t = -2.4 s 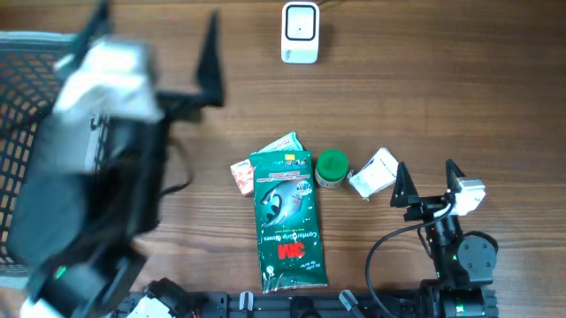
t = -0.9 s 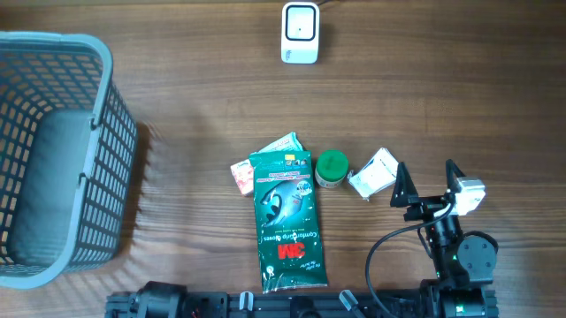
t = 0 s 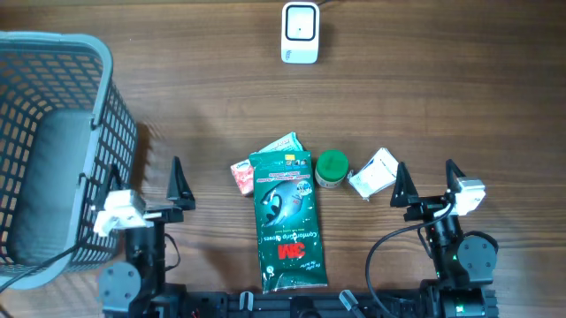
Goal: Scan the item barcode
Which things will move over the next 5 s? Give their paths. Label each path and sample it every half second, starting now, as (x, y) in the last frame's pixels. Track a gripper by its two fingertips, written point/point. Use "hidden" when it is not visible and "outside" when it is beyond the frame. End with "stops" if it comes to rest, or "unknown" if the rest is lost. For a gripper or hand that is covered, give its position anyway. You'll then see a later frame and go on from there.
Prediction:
green-lidded jar: (332, 169) (332, 169) (332, 169) (332, 169) (332, 169) (332, 169) (332, 169) (332, 169) (329, 180) (318, 167) hidden
robot's left gripper: (118, 162)/(173, 157) (129, 173)/(174, 160) (133, 179)/(178, 166) stops
robot's right gripper: (402, 163)/(447, 160) (402, 163)/(447, 160) (402, 163)/(447, 160) (402, 163)/(447, 160) (402, 163)/(447, 160) (382, 175)/(391, 173) (389, 150)/(408, 161) (314, 150)/(357, 160) (321, 167)/(347, 169) (298, 169)/(325, 172) (289, 25)/(317, 24)

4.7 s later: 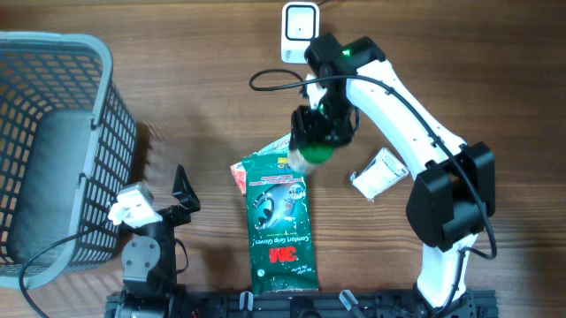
green-lidded jar: (311, 154) hidden hidden (556, 154) (558, 163) stops
white packet: (380, 174) (380, 174) (380, 174) (380, 174) (380, 174) (380, 174) (382, 181) (383, 186) (383, 185) (375, 180) (348, 137)
robot's right gripper: (294, 148)/(320, 148) (292, 3)/outside (342, 16)/(371, 15) (557, 120)/outside outside (363, 119)/(403, 143) (355, 167)/(388, 188) (353, 171)/(389, 191) (366, 184)/(404, 203) (360, 182)/(376, 194) (345, 155)/(365, 152)

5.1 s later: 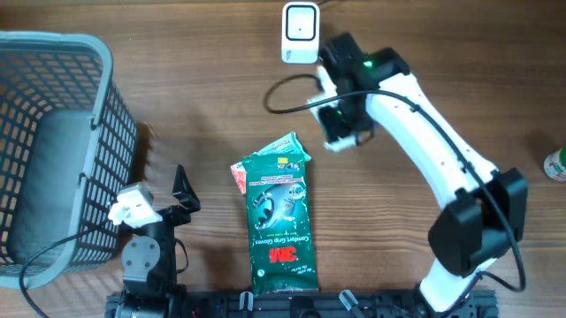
white packet: (341, 126) (268, 14) (283, 25) (299, 25) (335, 35) (478, 64) hidden (541, 147) stops
green 3M gloves package: (280, 223) (280, 223) (280, 223) (280, 223) (280, 223) (280, 223) (280, 223) (278, 225) (271, 227) (282, 186) (325, 145)
robot's right gripper: (329, 135)/(349, 128) (292, 29)/(300, 9) (263, 91)/(276, 72) (265, 37)/(276, 35) (280, 38)/(288, 41) (505, 98)/(522, 109) (419, 83)/(452, 102) (317, 190)/(335, 192) (273, 235)/(274, 234) (272, 201)/(273, 202) (336, 158)/(336, 158)

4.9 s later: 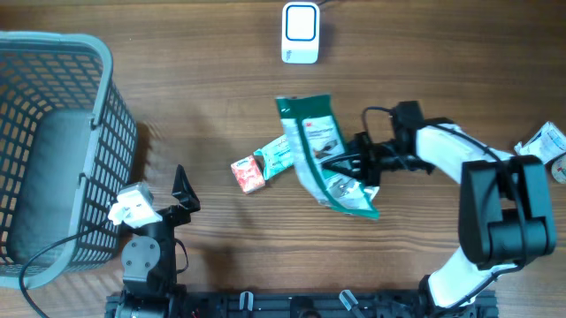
green 3M gloves package: (325, 156) (322, 99) (311, 47) (280, 19) (258, 30) (302, 47) (467, 98) (500, 121) stops
teal wipes packet: (284, 153) (284, 153) (284, 153) (284, 153) (284, 153) (284, 153) (284, 153) (284, 153) (284, 153) (285, 154) (325, 200)
robot's right gripper: (323, 164)/(323, 164) (341, 147)/(341, 147) (312, 57)/(311, 58) (272, 30)/(272, 30) (268, 38)/(269, 38) (274, 57)/(275, 58) (514, 86)/(517, 92) (396, 91)/(425, 111) (283, 143)/(311, 172) (283, 153)/(288, 164) (326, 208)/(326, 209)

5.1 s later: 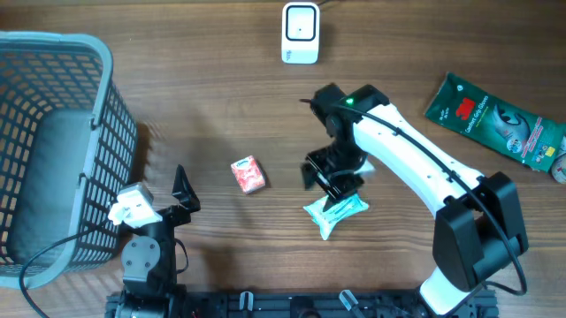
teal wipes packet: (335, 212) (334, 212) (330, 208) (306, 246) (298, 182) (290, 119) (312, 50) (319, 17) (346, 33) (449, 85) (511, 116)
robot's right gripper: (310, 193)/(326, 210) (333, 187)/(369, 209) (340, 207)/(341, 209) (314, 244)/(315, 247) (291, 184)/(292, 187) (287, 158)/(288, 161) (347, 45)/(347, 48) (323, 8)/(323, 10) (344, 16)/(344, 19) (514, 98)/(515, 102) (390, 53)/(418, 81)

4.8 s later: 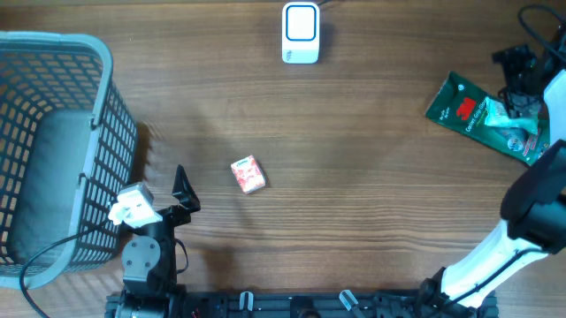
small pink tissue pack: (249, 175) (249, 175) (250, 176) (256, 178) (290, 154) (293, 151) (305, 37) (304, 12) (391, 85) (493, 174) (502, 193)
robot's right gripper: (493, 58)/(505, 98) (262, 159)/(292, 169) (250, 173)/(271, 191) (257, 179)/(258, 180) (301, 158)/(301, 159) (304, 151)/(304, 152) (314, 40)/(315, 40) (318, 17)/(319, 17) (422, 92)/(423, 93) (495, 167)/(510, 178) (460, 80)/(505, 113)

